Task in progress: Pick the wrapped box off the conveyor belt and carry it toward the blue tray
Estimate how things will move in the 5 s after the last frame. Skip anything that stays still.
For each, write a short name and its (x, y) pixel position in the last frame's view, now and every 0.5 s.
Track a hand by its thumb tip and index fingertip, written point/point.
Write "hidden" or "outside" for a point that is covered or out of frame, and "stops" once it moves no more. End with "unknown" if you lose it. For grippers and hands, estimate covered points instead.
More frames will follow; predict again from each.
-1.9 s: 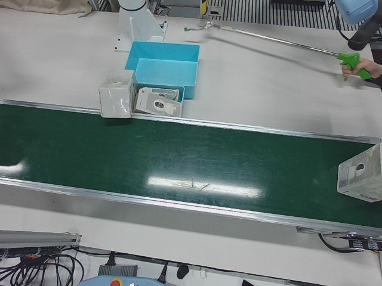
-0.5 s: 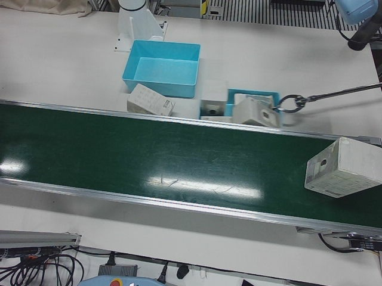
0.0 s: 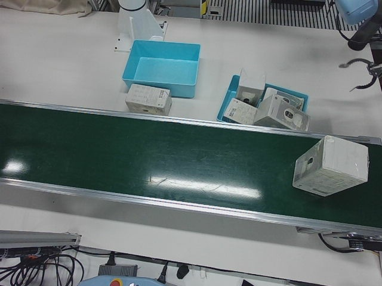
large plastic-wrapped white box: (331, 165) (319, 164) (306, 163) (293, 161) (281, 160) (268, 158) (256, 157) (244, 156) (232, 154) (218, 153) (205, 151)
blue plastic tray: (162, 69) (162, 69) (162, 69) (162, 68) (162, 68) (160, 68) (150, 72) (139, 76) (130, 81) (131, 87) (131, 93)
white printed box: (149, 100) (149, 100) (149, 100) (153, 100) (179, 101) (201, 102) stops
reacher tool with green handle: (367, 73) (327, 73) (287, 73) (258, 74) (286, 75) (307, 77) (281, 80) (255, 83) (233, 86) (248, 89) (264, 92)
human hand: outside outside outside (344, 69)/(338, 72) outside outside outside outside (315, 87)/(318, 83) (333, 85)/(335, 83) (351, 83)/(353, 83)

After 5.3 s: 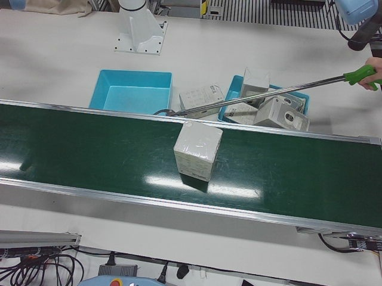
large plastic-wrapped white box: (198, 151) (185, 149) (173, 148) (160, 146) (149, 145) (137, 143) (126, 142) (114, 141) (102, 139) (91, 138) (80, 137)
blue plastic tray: (264, 107) (264, 107) (264, 107) (264, 107) (264, 107) (272, 108) (286, 108) (300, 108) (331, 108) (364, 107) (358, 104)
reacher tool with green handle: (272, 94) (267, 76) (266, 62) (283, 65) (281, 57) (278, 53) (274, 53) (270, 54) stops
grey wrapped product box: (282, 115) (282, 115) (282, 115) (282, 115) (282, 115) (291, 114) (308, 113) (325, 111) hidden hidden hidden
wrapped box with camera picture: (255, 88) (255, 88) (255, 88) (255, 89) (256, 89) (262, 90) (272, 92) (281, 95) (320, 95) (361, 95) (351, 119)
white labelled box: (242, 115) (242, 115) (242, 115) (242, 115) (242, 115) (252, 117) (271, 120) (289, 123) (328, 122) (369, 122) (368, 128)
worn wrapped product box: (285, 102) (285, 102) (285, 102) (285, 102) (285, 102) (290, 100) (301, 96) (311, 93) (343, 89) (377, 86) hidden
human hand: (360, 82)/(362, 83) (350, 70)/(352, 71) (347, 59)/(349, 60) (376, 54)/(372, 58) (360, 58)/(354, 61) (348, 67)/(342, 67) (341, 78)/(337, 76) (334, 90)/(331, 85) outside outside outside

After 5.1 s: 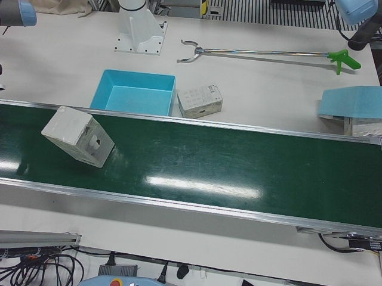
large plastic-wrapped white box: (78, 136) (66, 135) (56, 134) (45, 133) (37, 132) (30, 131) (23, 130) (16, 122) (10, 113) (43, 80) (80, 62)
blue plastic tray: (357, 103) (341, 78) (320, 70) (297, 67) (285, 64) (275, 61) (265, 59) (263, 60) (264, 63) stops
white printed box: (200, 102) (200, 102) (200, 102) (200, 102) (200, 102) (200, 102) (200, 102) (200, 102) (200, 102) (200, 102) (235, 106)
reacher tool with green handle: (270, 54) (270, 54) (270, 54) (270, 54) (269, 52) (269, 49) (269, 46) (278, 51) (291, 59) (294, 66) (322, 74)
wrapped box with camera picture: (349, 122) (334, 126) (324, 127) (315, 128) stops
human hand: outside outside outside (328, 74)/(339, 51) (331, 70)/(337, 50) (334, 66)/(335, 48) (338, 61)/(333, 47) outside outside outside outside
five-fingered robot hand: (1, 71)/(4, 88) (4, 72)/(11, 94) (5, 75)/(15, 99) (7, 79)/(19, 103) (8, 80)/(20, 103) (9, 80)/(20, 103) (9, 80)/(20, 103) (6, 76)/(14, 102) (1, 71)/(7, 101) (30, 45)/(44, 88) (63, 34)/(82, 79)

